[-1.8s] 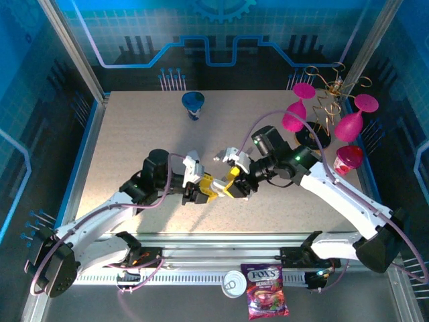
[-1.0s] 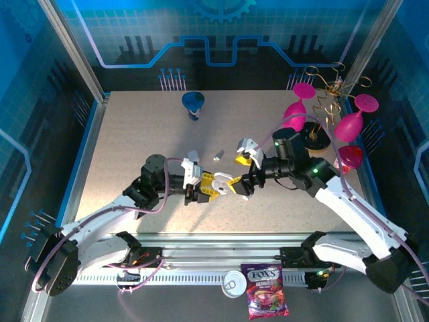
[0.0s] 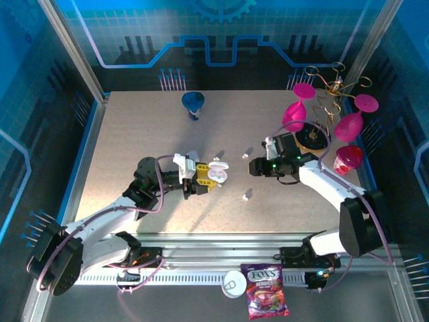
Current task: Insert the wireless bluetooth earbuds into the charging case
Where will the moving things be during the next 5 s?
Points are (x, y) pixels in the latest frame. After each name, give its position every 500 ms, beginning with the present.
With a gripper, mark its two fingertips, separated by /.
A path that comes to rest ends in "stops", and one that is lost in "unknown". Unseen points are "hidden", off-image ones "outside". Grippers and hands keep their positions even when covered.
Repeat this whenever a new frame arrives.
pale pink earbud: (245, 197) (245, 197) (245, 197) hidden hidden hidden hidden hidden hidden (242, 181) (238, 173)
robot's right gripper: (251, 169)/(262, 169) (246, 169)/(255, 169) (237, 191)/(246, 188) (244, 197)/(251, 195) (247, 197)/(255, 194) (247, 195)/(253, 193) (248, 197)/(252, 195) (245, 193)/(249, 192) (244, 185)/(247, 186) (241, 181)/(244, 182) (237, 170)/(239, 170)

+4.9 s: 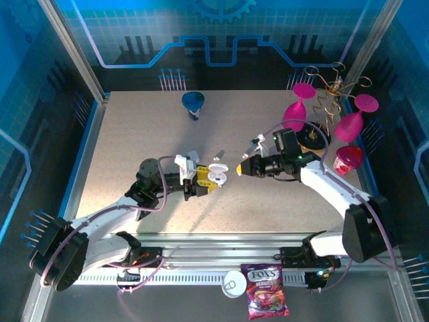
pale pink earbud: (239, 174) (234, 172) (226, 175) (222, 175) (222, 174) (222, 173) hidden hidden hidden hidden hidden
robot's right gripper: (238, 171)/(240, 171) (234, 169)/(235, 168) (227, 173)/(228, 172) (224, 174)/(226, 172) (224, 173)/(226, 170) (224, 173)/(228, 168) (233, 168)/(239, 161) (232, 172)/(240, 163) (225, 172)/(234, 161) (223, 170)/(232, 158) (221, 174)/(230, 160)

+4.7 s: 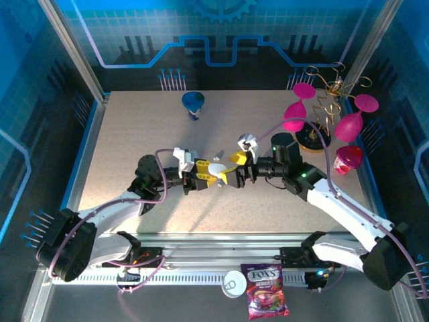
robot's right gripper: (222, 174)/(230, 160) (221, 173)/(230, 159) (222, 161)/(234, 147) (224, 155)/(238, 142) (233, 146)/(247, 136) (233, 146)/(250, 142) (235, 146)/(251, 145) (235, 155)/(249, 154) (230, 160)/(243, 160) (230, 156)/(243, 154) (228, 155)/(242, 152)

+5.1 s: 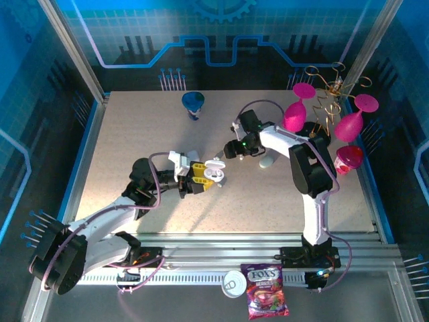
pale pink charging case: (214, 172) (214, 172) (214, 172) (214, 172) (214, 172) (214, 172) (215, 170) (215, 162) (213, 152) (211, 146) (209, 145)
pale pink earbud: (219, 175) (219, 175) (219, 175) (219, 175) (219, 175) (219, 175) (219, 173) (219, 165) hidden hidden hidden
pale pink earbud: (241, 158) hidden (240, 158) hidden hidden hidden hidden hidden hidden (211, 149) (204, 148)
robot's left gripper: (212, 172)/(213, 180) (212, 172)/(213, 180) (212, 172)/(213, 180) (213, 172)/(213, 180) (213, 172)/(213, 180) (213, 172)/(213, 180) (213, 171)/(213, 179) (213, 163)/(215, 170) (209, 151)/(213, 158) (209, 149)/(214, 155) (208, 147)/(213, 154)
robot's right gripper: (228, 155)/(242, 152) (229, 161)/(243, 158) (237, 155)/(246, 151) (236, 161)/(242, 156) (237, 161)/(241, 157) (238, 159)/(240, 156) (243, 160)/(246, 158) (241, 150)/(244, 149) (229, 148)/(231, 146) (212, 146)/(214, 144) (205, 146)/(207, 145)

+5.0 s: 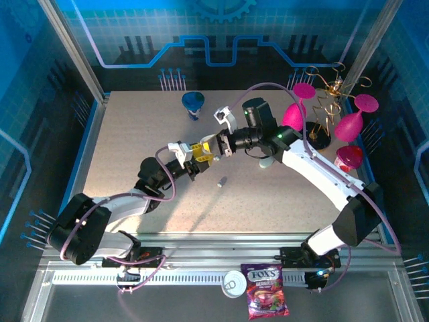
robot's left gripper: (208, 147)/(213, 154) (207, 147)/(211, 153) (206, 146)/(211, 152) (206, 147)/(211, 153) (206, 146)/(211, 152) (210, 151)/(213, 158) (208, 150)/(213, 157) (208, 149)/(212, 156) (208, 148)/(212, 155) (207, 146)/(211, 152) (203, 141)/(215, 157)
robot's right gripper: (205, 146)/(207, 145) (204, 148)/(206, 146) (203, 148)/(206, 147) (202, 149)/(207, 146) (204, 146)/(212, 141) (206, 139)/(216, 131) (206, 147)/(214, 140) (219, 142)/(226, 145) (215, 143)/(215, 148) stops

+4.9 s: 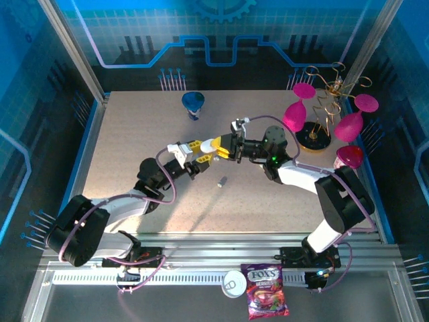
pale pink charging case: (209, 146) (210, 163) (210, 175) (211, 178) (212, 178) (212, 178) (212, 178) (212, 178) hidden hidden hidden
robot's left gripper: (206, 144)/(212, 153) (193, 141)/(209, 162) (185, 149)/(203, 168) (187, 151)/(204, 170) (203, 155)/(217, 175) (208, 154)/(221, 175) (209, 154)/(222, 175) (209, 154)/(222, 175) (212, 158)/(225, 179) (232, 166)/(245, 184) (240, 173)/(250, 184)
robot's right gripper: (212, 144)/(212, 147) (215, 156)/(216, 158) (207, 173)/(209, 175) (210, 173)/(219, 176) (235, 162)/(255, 162) (253, 162)/(275, 159) (256, 163)/(271, 160) (248, 171)/(261, 168) (238, 181)/(256, 176) (264, 167)/(284, 169) (270, 170)/(289, 175)

